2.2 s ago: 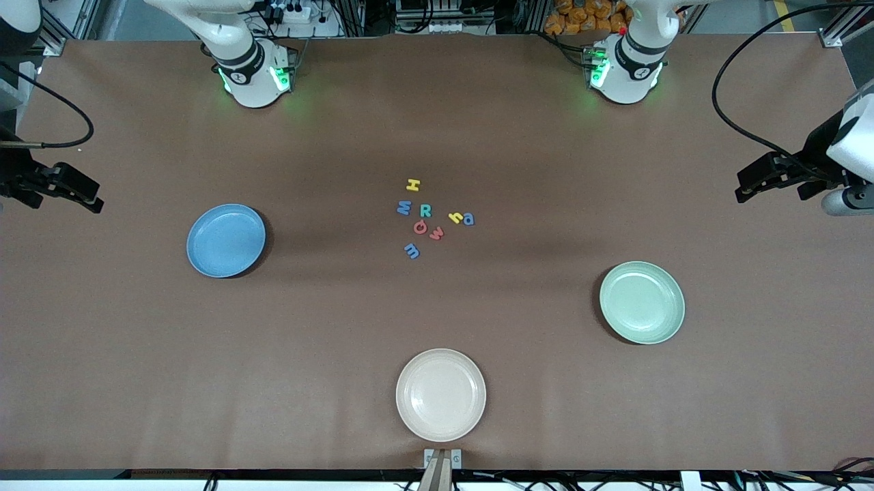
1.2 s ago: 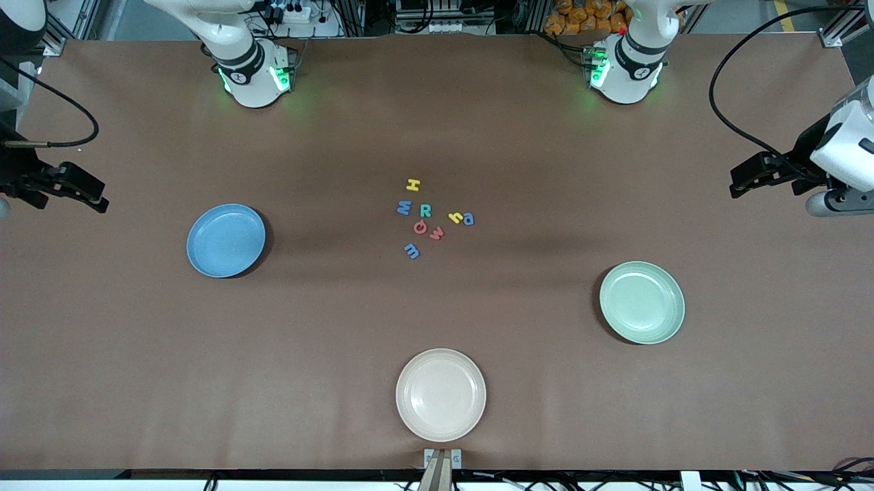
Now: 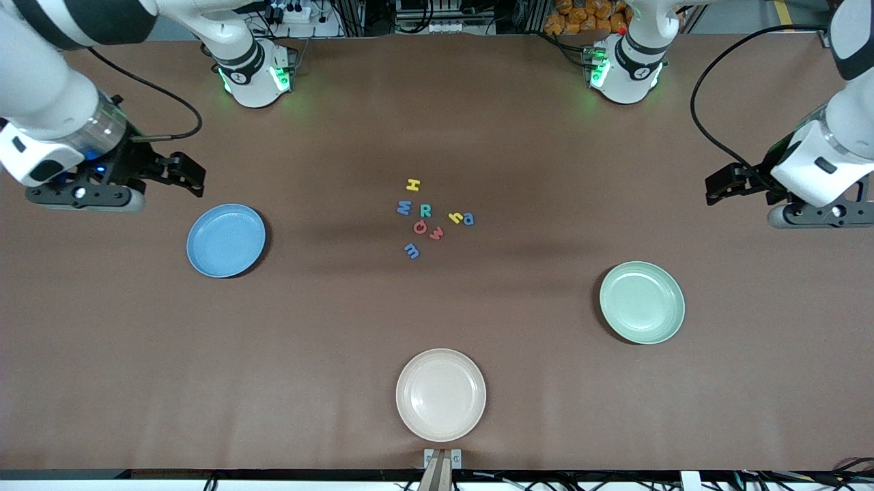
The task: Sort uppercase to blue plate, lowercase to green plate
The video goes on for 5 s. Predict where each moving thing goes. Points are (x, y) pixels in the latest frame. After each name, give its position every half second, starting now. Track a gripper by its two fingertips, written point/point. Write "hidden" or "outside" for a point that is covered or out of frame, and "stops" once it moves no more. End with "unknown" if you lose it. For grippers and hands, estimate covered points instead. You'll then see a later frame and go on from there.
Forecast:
robot's left gripper: (710, 201)/(765, 200) (689, 204)/(743, 205) (681, 208)/(734, 209) (675, 216)/(726, 218) (674, 225)/(724, 226) (668, 229)/(718, 231) (661, 234)/(709, 236) (654, 238)/(701, 241) (650, 241)/(696, 243) stops
robot's right gripper: (148, 191)/(201, 192) (218, 183)/(268, 186) (308, 176)/(355, 181) (359, 187)/(398, 194) (376, 184)/(412, 190) (385, 186)/(419, 191) (394, 181)/(425, 184) (404, 184)/(431, 187) (406, 184)/(430, 186) (407, 185)/(426, 187) (409, 187)/(421, 188)

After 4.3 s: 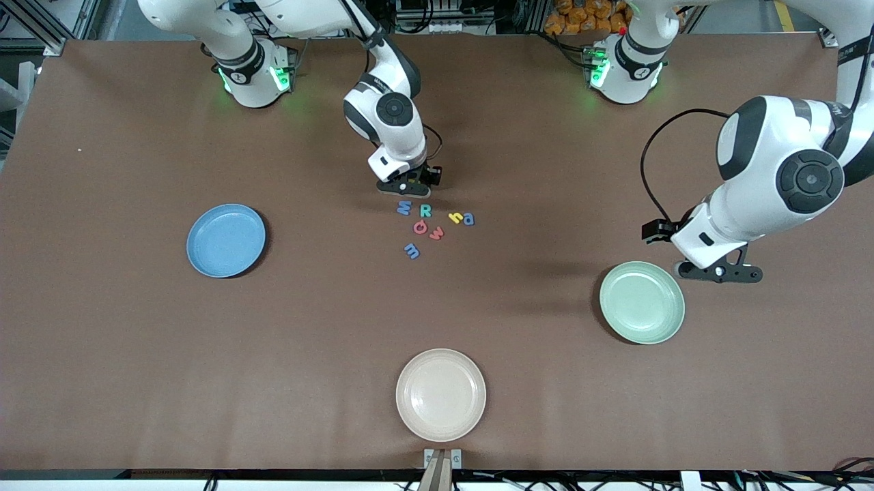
robot's left gripper: (650, 241)/(696, 244) (645, 242)/(691, 244) (636, 241)/(681, 243) (600, 233)/(644, 235) (552, 228)/(593, 227) (531, 219)/(570, 228) (534, 217)/(566, 243) (524, 216)/(552, 246) (521, 222)/(541, 259) (498, 211)/(516, 247) (460, 195)/(473, 229)
robot's right gripper: (407, 185)/(428, 187) (407, 186)/(423, 188) (408, 188)/(420, 189) (385, 197)/(397, 198) (349, 207)/(363, 206) (291, 228)/(305, 226) (244, 239)/(257, 234) (227, 240)/(239, 235) (221, 236)/(232, 230) (218, 234)/(236, 224) (212, 240)/(234, 229)

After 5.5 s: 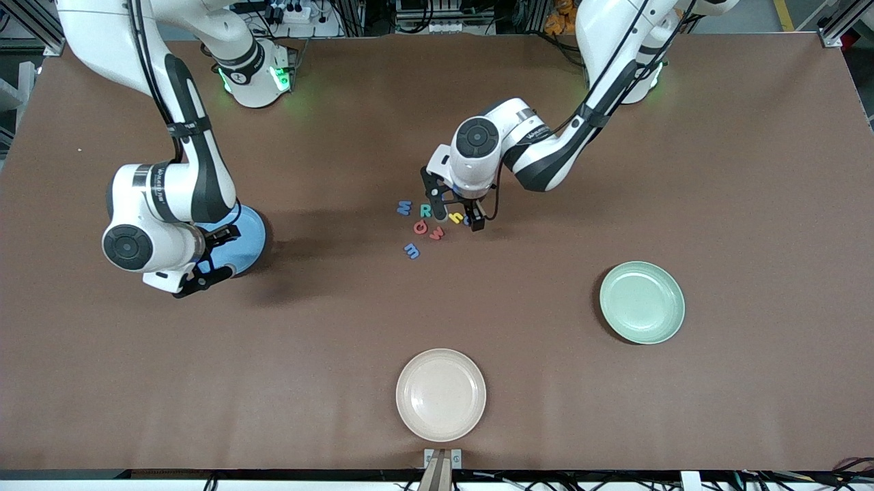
robot's left gripper: (460, 191)/(471, 223) (460, 194)/(467, 226) (464, 196)/(469, 227) (465, 198)/(468, 229) (464, 199)/(468, 229) (465, 201)/(468, 230) (465, 207)/(467, 229) (465, 212)/(466, 226) (468, 216)/(469, 230) (491, 227)/(492, 240) (537, 251)/(539, 265)
robot's right gripper: (201, 250)/(232, 237) (191, 260)/(230, 248) (188, 259)/(229, 247) (198, 256)/(240, 245) (227, 240)/(270, 234) (266, 222)/(309, 221) (289, 212)/(330, 214) (291, 210)/(332, 213) (296, 206)/(337, 209) (312, 197)/(352, 201) (340, 188)/(379, 194)

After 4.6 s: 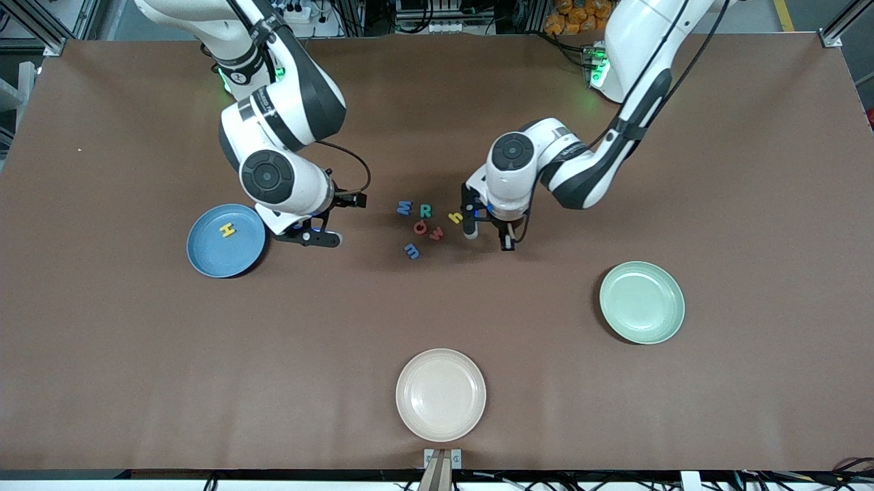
robot's left gripper: (502, 232)/(504, 245) (558, 260)/(561, 274) (637, 283)/(640, 298) (646, 293)/(649, 307) (642, 288)/(650, 317) (664, 294)/(678, 334) (662, 303)/(683, 344) (622, 302)/(654, 337) (594, 303)/(634, 327) (576, 305)/(619, 316) (566, 314)/(605, 300)
robot's right gripper: (315, 197)/(355, 201) (353, 184)/(392, 191) (386, 181)/(422, 189) (408, 190)/(441, 198) (411, 200)/(441, 207) (414, 205)/(442, 211) (416, 210)/(441, 215) (417, 213)/(438, 217) (420, 214)/(433, 217) (421, 215)/(431, 217) (410, 213)/(420, 216)

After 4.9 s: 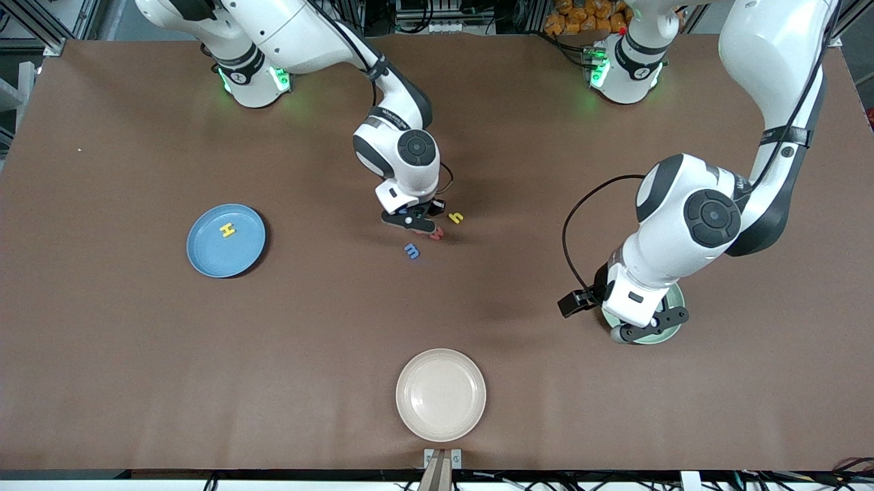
robot's left gripper: (566, 314)/(605, 301) (571, 302)/(609, 286) (544, 291)/(578, 269) (497, 273)/(528, 249) (476, 256)/(503, 231) (456, 235)/(482, 211) (447, 228)/(472, 205) (450, 226)/(473, 204) (447, 226)/(468, 206) stops
robot's right gripper: (412, 213)/(422, 215) (405, 218)/(416, 221) (375, 227)/(386, 228) (316, 248)/(327, 246) (257, 259)/(269, 256) (237, 250)/(248, 245) (238, 240)/(247, 235) (240, 233)/(249, 228) (237, 229)/(256, 220) (236, 227)/(259, 216) (232, 233)/(258, 221)

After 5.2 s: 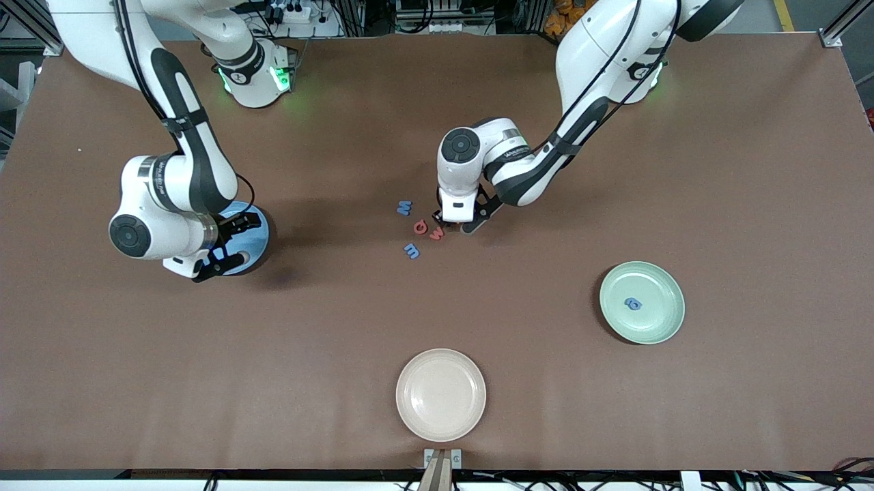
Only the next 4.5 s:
robot's left gripper: (447, 223)/(464, 207) (452, 221)/(458, 215) (465, 237)/(472, 231) (522, 264)/(530, 257) (601, 295)/(611, 290) (647, 299)/(657, 295) (638, 299)/(658, 295) (640, 309)/(678, 304) (644, 312)/(686, 308) (632, 312)/(675, 309)
robot's right gripper: (230, 235)/(257, 223) (243, 232)/(271, 223) (266, 225)/(297, 219) (299, 214)/(331, 211) (331, 201)/(367, 203) (357, 195)/(394, 199) (384, 190)/(419, 197) (394, 200)/(428, 207) (403, 210)/(435, 215) (401, 223)/(433, 227)

